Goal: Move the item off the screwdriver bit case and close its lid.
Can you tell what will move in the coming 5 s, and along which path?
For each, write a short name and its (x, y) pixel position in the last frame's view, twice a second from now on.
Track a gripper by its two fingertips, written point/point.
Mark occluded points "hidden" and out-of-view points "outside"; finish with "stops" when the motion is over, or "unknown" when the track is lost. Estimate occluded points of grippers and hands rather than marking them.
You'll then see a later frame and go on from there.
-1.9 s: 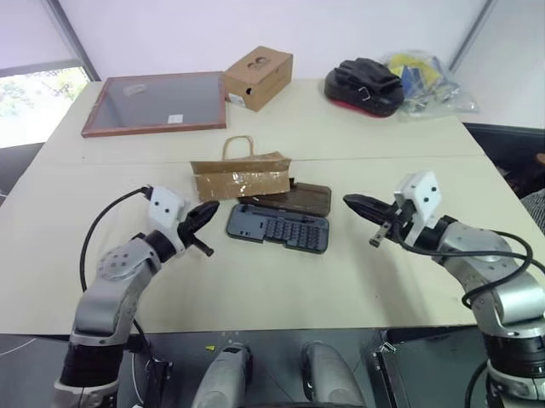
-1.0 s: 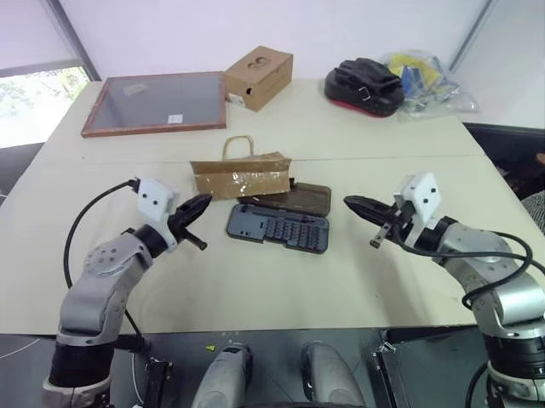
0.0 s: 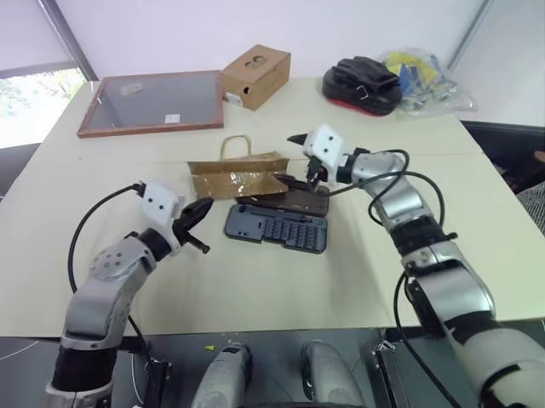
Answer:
brown paper bag with handles: (238, 173) (234, 174) (226, 172) (226, 165) (330, 154) (383, 159) stops
screwdriver bit case with tinted lid: (278, 214) (274, 214) (272, 214) (271, 214) (275, 214) (277, 214) (279, 214) (279, 214) (279, 214) (278, 214) (286, 228)
left gripper: (212, 198)/(213, 200) (206, 202)/(207, 203) (201, 203)/(203, 204) (201, 201)/(203, 203) (209, 203)/(211, 204) (216, 200)/(217, 202) (216, 195)/(218, 197) (217, 189)/(218, 191) (215, 189)/(216, 191) stops
right gripper: (287, 139)/(273, 175) (275, 152)/(268, 174) (267, 163)/(264, 170) (273, 156)/(271, 158) (382, 144)/(379, 148) (438, 159)/(426, 175) (389, 179)/(384, 187) (345, 185)/(339, 190) (323, 180)/(302, 193) (321, 192)/(311, 198) (318, 197)/(313, 201)

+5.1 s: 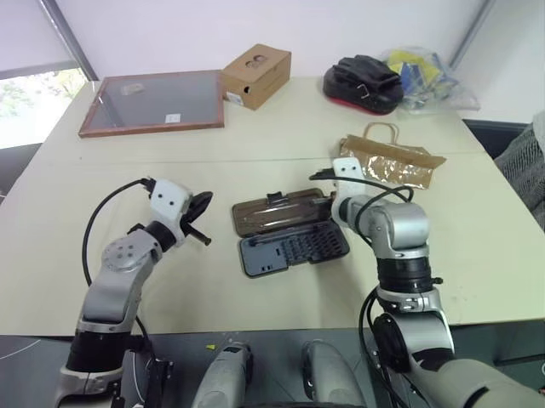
brown paper bag with handles: (387, 159) (384, 157) (383, 156) (382, 156) (380, 155) (380, 155) (380, 155) (380, 155) (380, 155) (375, 154) (370, 153)
screwdriver bit case with tinted lid: (289, 232) (286, 231) (284, 231) (284, 230) (282, 230) (282, 230) (282, 230) (282, 230) (282, 230) (275, 229) (272, 228)
left gripper: (211, 191)/(213, 193) (210, 190)/(212, 191) (212, 188)/(214, 189) (213, 187)/(215, 189) (217, 199)/(218, 201) (229, 219)/(229, 220) (243, 252)/(243, 254) (247, 256)/(247, 258) (247, 254)/(247, 256) (246, 252)/(246, 254) (246, 243)/(246, 245)
right gripper: (318, 198)/(313, 201) (320, 203)/(316, 201) (322, 203)/(318, 201) (321, 199)/(309, 202) (311, 178)/(291, 197) (309, 164)/(287, 191) (301, 168)/(283, 196) (304, 161)/(291, 189) (298, 183)/(288, 210) (298, 192)/(292, 197) (290, 192)/(288, 196)

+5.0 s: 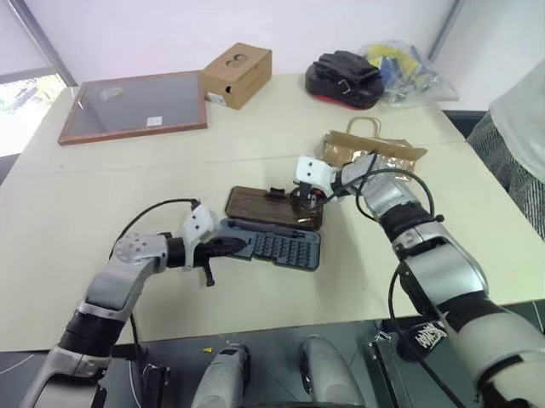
brown paper bag with handles: (370, 153) (375, 154) (378, 155) (378, 155) (378, 155) (385, 157) (385, 157) (389, 159) (389, 159) (384, 157) (383, 157)
screwdriver bit case with tinted lid: (272, 228) (267, 226) (260, 227) (259, 235) (261, 241) (267, 245) (269, 262) (272, 264) (272, 264) (269, 264) (267, 264)
left gripper: (246, 243)/(246, 245) (222, 156)/(223, 157) (206, 186)/(207, 188) (229, 195)/(229, 196) (233, 198)/(233, 200) (231, 212)/(231, 213) (227, 229)/(227, 230) (225, 237)/(225, 239) (262, 220)/(261, 222) (278, 227)/(277, 229) (278, 237)/(278, 239)
right gripper: (290, 192)/(288, 196) (282, 183)/(280, 185) (279, 183)/(278, 186) (277, 191)/(275, 195) (272, 180)/(268, 218) (340, 197)/(336, 241) (364, 231)/(354, 271) (362, 222)/(347, 259) (302, 284)/(298, 293) (266, 304)/(266, 307) (268, 289)/(267, 292)

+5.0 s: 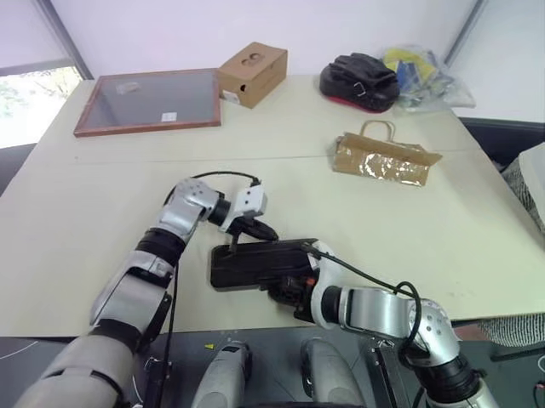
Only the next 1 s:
left gripper: (278, 237)/(278, 239) (269, 243)/(268, 245) (270, 243)/(269, 245)

